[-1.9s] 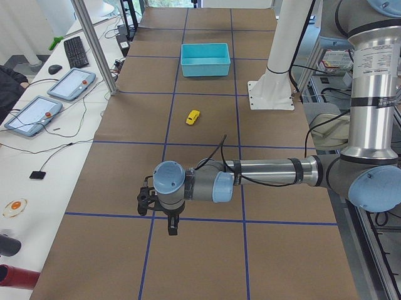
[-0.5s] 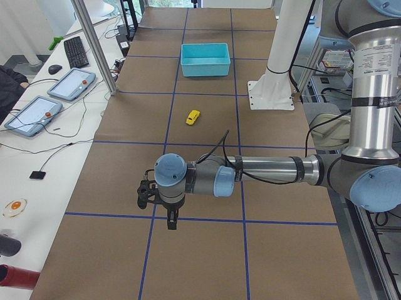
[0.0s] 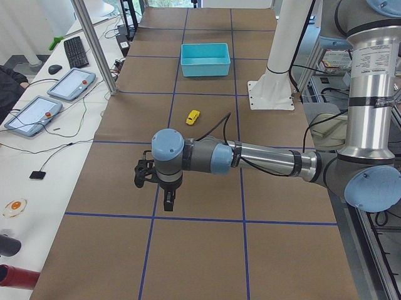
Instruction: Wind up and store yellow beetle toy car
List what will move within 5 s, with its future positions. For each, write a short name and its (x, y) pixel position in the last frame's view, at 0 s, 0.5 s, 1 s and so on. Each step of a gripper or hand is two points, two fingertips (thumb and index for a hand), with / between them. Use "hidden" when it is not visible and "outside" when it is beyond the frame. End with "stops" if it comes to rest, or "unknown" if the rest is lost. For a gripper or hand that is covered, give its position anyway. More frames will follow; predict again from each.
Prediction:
robot's left gripper: (170, 208)/(173, 186) (171, 172)/(178, 153) (174, 144)/(184, 129) (182, 122)/(195, 111) (195, 105)/(210, 99) (196, 99)/(211, 99) (192, 102)/(207, 105) (186, 104)/(201, 107) stops

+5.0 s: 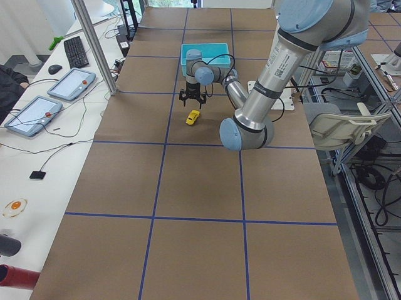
robot's left gripper: (185, 106)/(200, 108) (188, 107)/(202, 110) (190, 110)/(204, 112) (190, 111)/(203, 113) (189, 111)/(203, 114) (189, 112)/(201, 115) (190, 113)/(198, 115) (186, 110)/(193, 112) stops

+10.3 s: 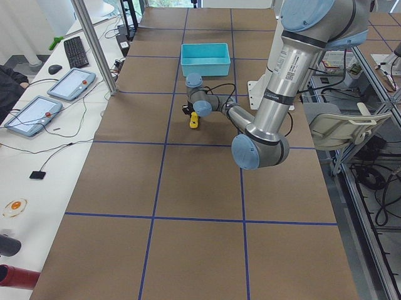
yellow beetle toy car: (194, 119) (195, 122) (196, 126) (197, 130) (197, 134) (200, 116) (203, 98) (206, 82) stops
robot's left gripper: (191, 117)/(199, 117) (193, 120)/(201, 121) (193, 124)/(202, 124) (194, 127)/(202, 127) (194, 131)/(202, 131) (191, 135)/(206, 135) (189, 137)/(205, 136) (185, 142)/(201, 141) (178, 150)/(195, 146) (172, 152)/(187, 142) (167, 160)/(180, 147)
robot's right gripper: (197, 8)/(194, 3) (197, 8)/(194, 3) (197, 8)/(194, 3) (196, 8)/(194, 3) (196, 8)/(194, 3) (196, 8)/(194, 3) (196, 8)/(194, 3) (196, 8)/(194, 3) (196, 8)/(193, 3) (194, 7)/(191, 2) (191, 12)/(185, 6)

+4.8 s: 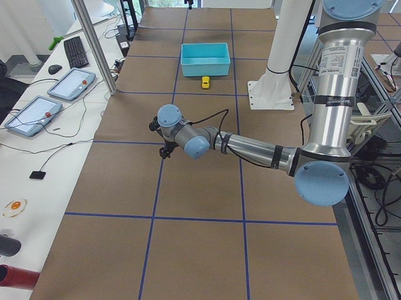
human hand: outside outside outside outside (15, 90)/(12, 96) (28, 82)/(26, 87) (31, 82)/(28, 87) (33, 81)/(31, 87) stops
robot's left gripper: (169, 156)/(182, 144) (164, 170)/(175, 155) (164, 193)/(171, 174) (168, 214)/(173, 193) (172, 220)/(175, 198) (172, 220)/(176, 199) (172, 220)/(176, 199) (172, 220)/(176, 199) (172, 220)/(175, 198) stops
robot's right gripper: (192, 10)/(187, 4) (190, 13)/(183, 5) (192, 23)/(182, 18) (200, 42)/(187, 39) (202, 64)/(189, 62) (211, 73)/(198, 72) (216, 75)/(203, 75) (215, 78)/(202, 78) (214, 78)/(201, 78) (214, 80)/(201, 80) (215, 82)/(203, 81)

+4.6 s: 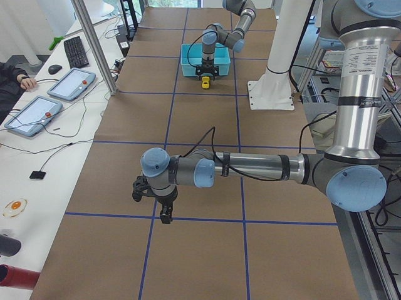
yellow beetle toy car: (206, 82) (206, 79) (207, 77) (206, 69) (205, 57) (204, 47) (204, 52) (205, 57) (206, 59) (207, 60) (207, 63)
robot's left gripper: (170, 219)/(174, 198) (169, 218)/(173, 197) (171, 218)/(173, 197) (172, 220)/(173, 198) (172, 222)/(173, 201) (177, 229)/(177, 207) (176, 225)/(176, 203) (176, 219)/(175, 197) stops
robot's right gripper: (214, 80)/(201, 80) (215, 82)/(203, 81) (212, 81)/(206, 81) (211, 69)/(204, 69) (206, 53)/(199, 52) (208, 48)/(201, 48) (206, 54)/(200, 54) (210, 59)/(204, 60) (211, 60)/(205, 61) (212, 61)/(206, 62) (215, 58)/(203, 60)

